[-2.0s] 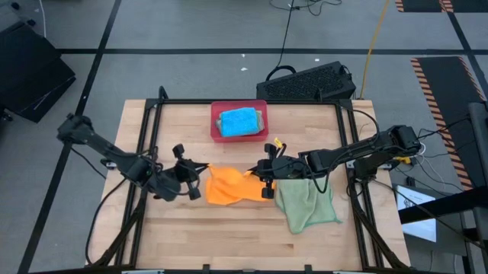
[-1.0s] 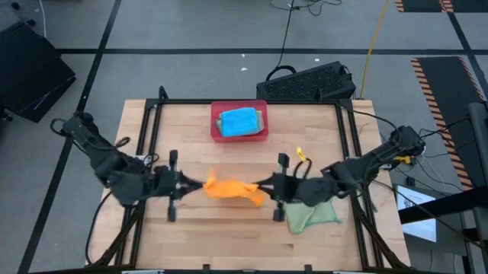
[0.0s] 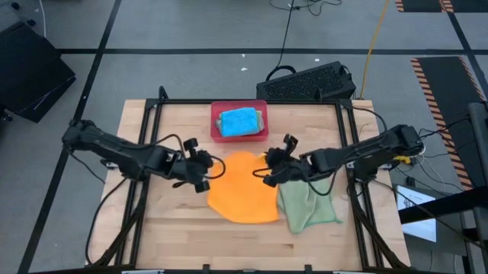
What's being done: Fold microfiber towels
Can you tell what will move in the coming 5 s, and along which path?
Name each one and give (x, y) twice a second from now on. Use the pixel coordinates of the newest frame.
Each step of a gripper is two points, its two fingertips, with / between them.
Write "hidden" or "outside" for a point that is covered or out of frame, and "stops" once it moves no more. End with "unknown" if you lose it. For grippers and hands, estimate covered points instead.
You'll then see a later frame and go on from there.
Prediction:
orange microfiber towel: (244, 188) (246, 204) (243, 217) (246, 192) (247, 197) (247, 199) stops
robot's left gripper: (213, 162)/(213, 162) (219, 204)/(219, 204) (212, 185)/(212, 185) (218, 170)/(219, 170) (218, 195)/(218, 196) (216, 202)/(216, 202) (215, 211)/(215, 212) (214, 214)/(214, 214) (214, 213)/(214, 218) (220, 188)/(221, 200) (221, 174)/(222, 185)
robot's right gripper: (264, 152)/(265, 152) (262, 177)/(262, 176) (275, 184)/(275, 184) (269, 155)/(269, 154) (272, 173)/(272, 173) (275, 199)/(275, 198) (276, 210)/(276, 210) (277, 214)/(277, 214) (281, 225)/(281, 220) (283, 230)/(281, 219) (287, 221)/(286, 212)

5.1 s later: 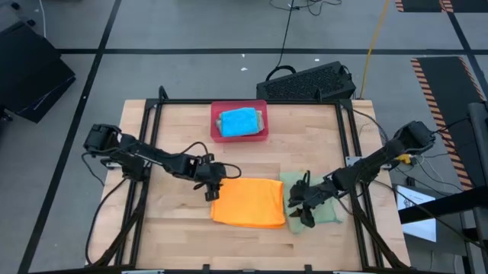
orange microfiber towel: (248, 202) (244, 201) (240, 200) (236, 199) (233, 198) (233, 197) (234, 200) (235, 208) (237, 211) stops
robot's left gripper: (221, 174)/(222, 185) (214, 181)/(214, 184) (204, 182)/(204, 183) (203, 185)/(203, 186) (204, 186)/(204, 186) (206, 184)/(206, 184) (205, 190)/(205, 191) (204, 210)/(204, 211) (207, 217)/(206, 221) (206, 219)/(206, 228) (201, 206)/(205, 216)
robot's right gripper: (288, 217)/(288, 209) (276, 188)/(279, 180) (257, 185)/(260, 177) (258, 178)/(261, 170) (256, 182)/(260, 172) (259, 180)/(259, 180) (261, 180)/(261, 180) (263, 196)/(263, 196) (264, 207)/(264, 205) (269, 220)/(266, 211) (258, 214)/(257, 204)

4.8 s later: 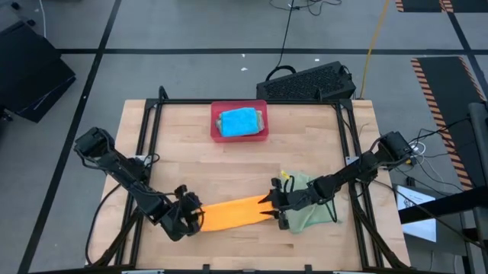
orange microfiber towel: (236, 213) (233, 213) (234, 210) (230, 206) (236, 205) (241, 203) (246, 202) stops
robot's left gripper: (202, 204)/(205, 212) (202, 206)/(204, 217) (203, 204)/(203, 205) (205, 200)/(205, 200) (214, 201)/(214, 202) (232, 198)/(232, 199) (238, 194)/(239, 196) (247, 198)/(247, 202) (249, 194)/(247, 205) (238, 194)/(238, 203) (239, 203)/(236, 218)
robot's right gripper: (260, 214)/(259, 205) (252, 211)/(252, 201) (232, 198)/(233, 188) (245, 218)/(243, 210) (246, 205)/(246, 204) (241, 202)/(241, 201) (251, 201)/(251, 201) (266, 187)/(266, 186) (262, 186)/(262, 185) (253, 203)/(253, 202) (254, 205)/(254, 205)

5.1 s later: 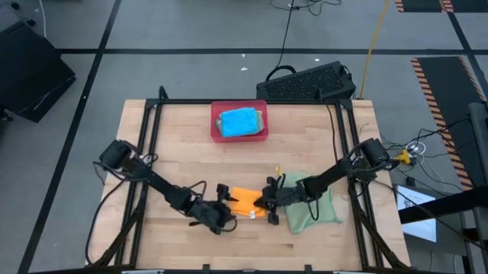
orange microfiber towel: (249, 202) (249, 201) (248, 190) (246, 162) (243, 147) (240, 132) (238, 123) (237, 123) (237, 117) stops
robot's left gripper: (239, 201)/(236, 216) (237, 201)/(237, 203) (238, 192)/(238, 193) (240, 156)/(240, 156) (243, 112)/(243, 112) (232, 120)/(232, 122) (224, 121)/(225, 133) (248, 121)/(248, 129) (247, 111)/(247, 112) (248, 110)/(248, 111) (237, 116)/(237, 117)
robot's right gripper: (254, 205)/(254, 204) (254, 201)/(253, 200) (252, 206)/(255, 193) (260, 190)/(267, 177) (267, 178)/(275, 166) (272, 174)/(280, 162) (270, 172)/(278, 161) (270, 172)/(278, 161) (273, 170)/(280, 159) (273, 174)/(280, 162) (281, 206)/(282, 196)

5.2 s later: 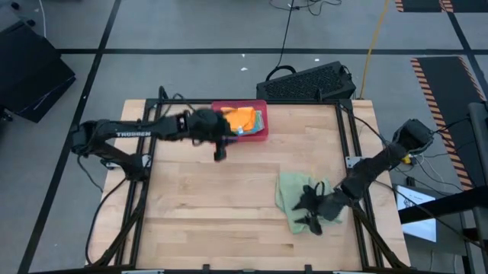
green microfiber towel: (307, 201) (302, 200) (289, 198) (274, 189) (269, 178) (267, 179) (265, 185) (267, 186) (266, 185) (262, 185) (256, 186)
robot's left gripper: (238, 135)/(238, 139) (241, 167)/(243, 178) (258, 194)/(259, 204) (263, 191)/(265, 201) (265, 174)/(272, 187) (263, 169)/(263, 170) (254, 180)/(254, 181) (252, 180)/(253, 180) (251, 178)/(251, 178) (241, 160)/(242, 160) (230, 159)/(230, 160)
robot's right gripper: (293, 221)/(292, 210) (294, 228)/(293, 219) (279, 208)/(279, 206) (278, 170)/(279, 169) (277, 157)/(278, 156) (274, 168)/(274, 166) (289, 218)/(287, 207) (286, 218)/(286, 208) (281, 206)/(281, 204) (290, 188)/(290, 188) (302, 183)/(302, 183)

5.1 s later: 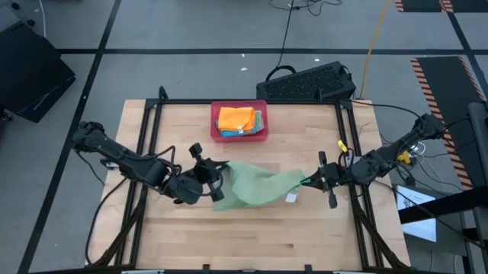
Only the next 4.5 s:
green microfiber towel: (255, 186) (259, 198) (258, 198) (256, 197) (254, 197) (254, 197) (263, 201) (269, 203) stops
robot's left gripper: (230, 161)/(230, 162) (234, 181)/(235, 183) (236, 184)/(235, 191) (216, 190)/(214, 195) (220, 188)/(218, 194) (218, 191)/(218, 191) (218, 183)/(218, 183) (219, 185)/(219, 185) (216, 188)/(216, 188) (216, 189)/(216, 189)
robot's right gripper: (301, 183)/(301, 183) (298, 185)/(298, 185) (297, 185)/(297, 184) (297, 183)/(297, 182) (297, 183)/(297, 183) (297, 183)/(297, 183) (300, 195)/(299, 191) (301, 197)/(302, 188) (294, 191)/(296, 184) (295, 192)/(295, 191)

